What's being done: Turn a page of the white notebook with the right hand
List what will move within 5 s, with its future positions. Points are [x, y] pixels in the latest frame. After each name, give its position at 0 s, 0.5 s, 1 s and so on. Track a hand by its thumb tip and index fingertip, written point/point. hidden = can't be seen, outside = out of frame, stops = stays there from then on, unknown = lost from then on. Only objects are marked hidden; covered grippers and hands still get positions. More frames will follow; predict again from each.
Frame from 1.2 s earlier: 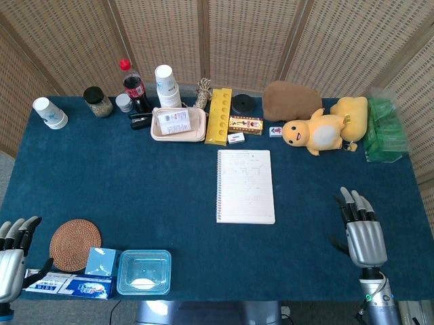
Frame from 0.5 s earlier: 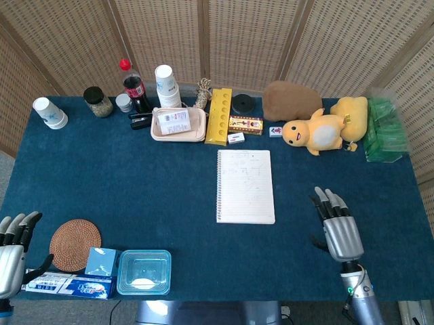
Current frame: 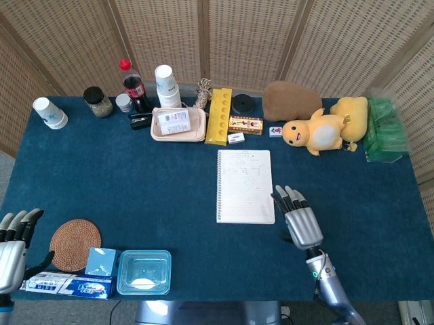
white spiral notebook: [245, 186] [245, 186] [245, 186] [243, 184] [240, 179] [234, 173] [233, 173] [233, 174] [229, 173] [224, 173] [225, 173]
left robot hand: [54, 252]/[43, 211] [54, 252]/[43, 211] [54, 252]/[43, 211] [54, 252]/[43, 211] [54, 253]/[42, 212] [54, 253]/[42, 213] [55, 254]/[43, 214] [54, 256]/[42, 215] [53, 256]/[40, 216] stops
right robot hand: [279, 234]/[271, 194] [273, 230]/[261, 191] [271, 227]/[259, 189] [267, 221]/[258, 184] [261, 214]/[258, 177] [252, 204]/[250, 165] [235, 202]/[233, 158] [208, 204]/[202, 160] [191, 218]/[177, 174] [180, 232]/[162, 188] [182, 232]/[163, 188]

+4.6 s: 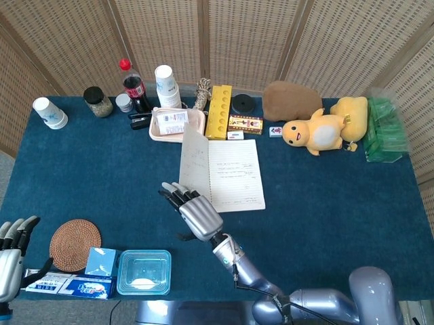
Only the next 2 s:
right robot hand: [177, 236]/[159, 192] [184, 231]/[164, 187] [195, 221]/[178, 175] [215, 204]/[206, 157] [258, 205]/[254, 159]

